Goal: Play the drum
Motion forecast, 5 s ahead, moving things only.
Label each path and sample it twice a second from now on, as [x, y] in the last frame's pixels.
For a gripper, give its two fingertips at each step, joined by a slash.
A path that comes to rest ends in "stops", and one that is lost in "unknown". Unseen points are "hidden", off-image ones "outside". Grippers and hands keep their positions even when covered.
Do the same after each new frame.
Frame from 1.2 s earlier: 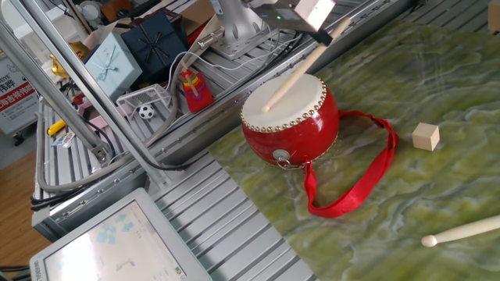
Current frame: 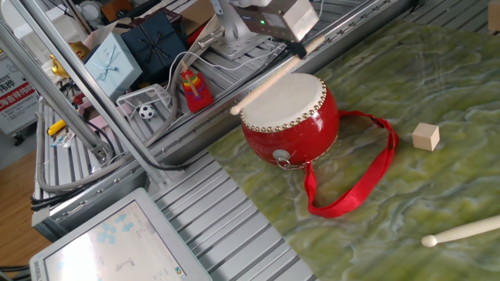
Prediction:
wooden drumstick: [280, 74] [308, 58] [330, 44] [326, 44] [322, 43] [325, 39] [327, 36] [314, 45] [303, 64] [294, 78] [297, 91]
robot gripper: [302, 57]/[298, 51] [330, 32]/[325, 27] [352, 12]/[346, 8] [347, 12]/[342, 8] [343, 13]/[337, 9] [346, 8]/[341, 6] [350, 2]/[344, 1] [339, 16]/[333, 12] [332, 41]/[326, 35] [327, 61]/[321, 54] [332, 75]/[326, 68]

